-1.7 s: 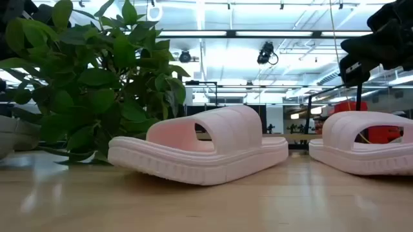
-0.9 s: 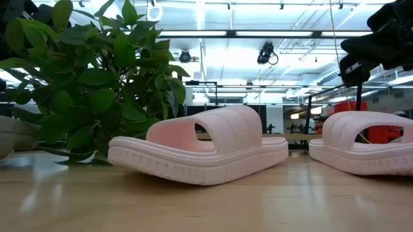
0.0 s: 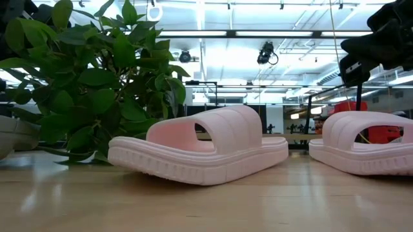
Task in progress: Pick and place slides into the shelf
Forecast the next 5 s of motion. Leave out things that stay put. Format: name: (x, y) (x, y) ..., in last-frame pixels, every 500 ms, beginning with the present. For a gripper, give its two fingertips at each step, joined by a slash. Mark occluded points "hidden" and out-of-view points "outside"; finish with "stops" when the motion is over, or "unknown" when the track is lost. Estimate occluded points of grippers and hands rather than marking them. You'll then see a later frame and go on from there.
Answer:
left gripper: (81, 43)/(81, 45) (81, 43)/(81, 45) (81, 43)/(81, 45) (81, 43)/(81, 45) (81, 43)/(81, 45) (81, 43)/(81, 45) (81, 43)/(81, 45) (83, 42)/(83, 45) (91, 27)/(91, 30) outside outside

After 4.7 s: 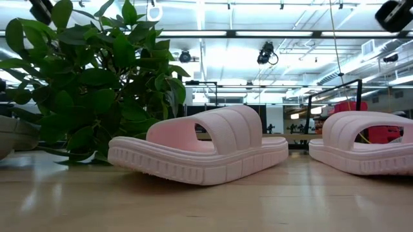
right gripper: outside outside outside outside outside (328, 0)/(335, 6) outside outside outside (380, 103)/(361, 115) (385, 112)/(367, 119)

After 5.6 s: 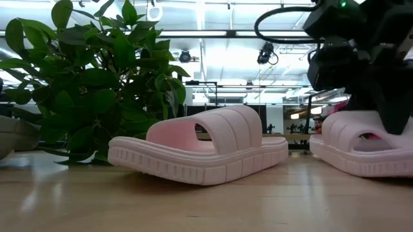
pink slide sandal: (374, 146) (361, 56) (338, 49) (319, 70) (315, 85) (315, 97) (316, 109) (313, 110) (310, 113) stops
right gripper: (396, 134)/(379, 130) (381, 43)/(367, 44) (346, 38)/(339, 39) (327, 63)/(323, 61) (324, 78)/(321, 75) (324, 89)/(322, 86) (325, 101)/(322, 97) (322, 103)/(319, 99) (319, 107)/(317, 104) (317, 110)/(315, 106) (317, 110)/(315, 107)

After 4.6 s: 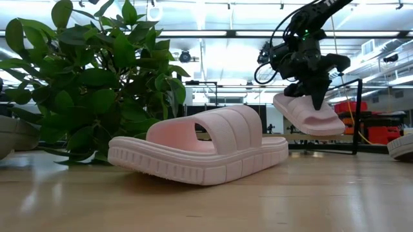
pink slide sandal: (309, 115) (309, 115) (311, 116) (315, 123) (315, 124) (314, 124) stops
right gripper: (317, 110)/(315, 106) (317, 111)/(315, 107) (318, 113)/(315, 109) (321, 122)/(317, 119) (320, 121)/(315, 118) (321, 119)/(309, 117) (319, 115)/(307, 113) (317, 112)/(304, 110) (296, 93)/(291, 91) (281, 72)/(283, 70) (279, 52)/(282, 51)

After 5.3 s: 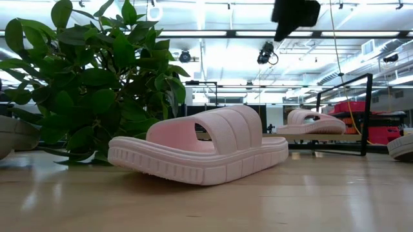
pink slide sandal: (201, 147) (201, 147) (201, 147) (201, 147) (205, 142) (227, 118) (293, 53) (324, 58) (329, 74) (308, 84) (287, 94)
right gripper: (276, 41)/(280, 40) (253, 57)/(263, 63) (230, 73)/(246, 86) (207, 92)/(229, 107) (196, 109)/(218, 108) (225, 81)/(236, 82) (284, 25)/(292, 28) (311, 32)/(310, 34) (316, 51)/(309, 52) (298, 65)/(293, 65) (281, 79)/(277, 78)

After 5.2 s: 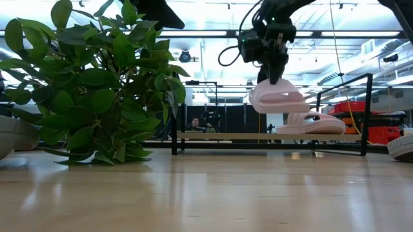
pink slide sandal: (279, 98) (275, 105) (272, 109) (270, 111) (268, 112) (267, 112) (267, 113) (267, 114) (270, 113) (273, 116) (279, 120)
left gripper: (184, 26)/(182, 28) (183, 32)/(181, 34) (183, 32)/(181, 34) (182, 32)/(180, 34) stops
right gripper: (274, 84)/(271, 83) (270, 92)/(267, 90) (266, 96)/(264, 94) (265, 98)/(263, 96) (264, 99)/(262, 97) (263, 100)/(261, 98) (263, 100)/(261, 98) (263, 101)/(261, 99) (266, 101)/(264, 99) (268, 102)/(266, 100) (274, 109)/(270, 106)

